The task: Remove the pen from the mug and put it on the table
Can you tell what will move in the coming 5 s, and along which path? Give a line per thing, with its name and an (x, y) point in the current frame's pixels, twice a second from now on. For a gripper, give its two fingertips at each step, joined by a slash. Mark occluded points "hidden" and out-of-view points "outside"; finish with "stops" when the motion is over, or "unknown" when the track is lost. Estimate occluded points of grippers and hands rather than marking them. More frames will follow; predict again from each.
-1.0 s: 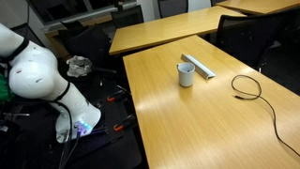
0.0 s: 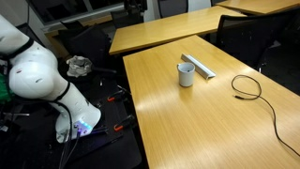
black pen: (187, 77) (187, 77) (187, 77) (187, 77) (187, 77) (187, 77) (187, 77) (187, 77) (187, 76) (189, 70) (188, 71)
black robot gripper: (128, 14)/(143, 13) (146, 39)/(162, 38) (152, 43)/(168, 41) (160, 50)/(177, 48) (172, 60)/(185, 59) (180, 65)/(184, 64) (183, 69)/(188, 69) (186, 71)/(191, 71) (188, 72)/(190, 72) (190, 65)/(192, 64) (188, 66)/(190, 65)

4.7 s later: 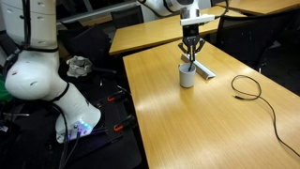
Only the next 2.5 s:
black pen: (190, 67) (186, 73) (182, 78) (178, 84) (174, 90) (171, 95)
black robot gripper: (191, 61)/(194, 61) (186, 68)/(188, 67) (181, 74)/(181, 73) (175, 80)/(175, 79) (170, 87)/(169, 85) (166, 92)/(165, 90)

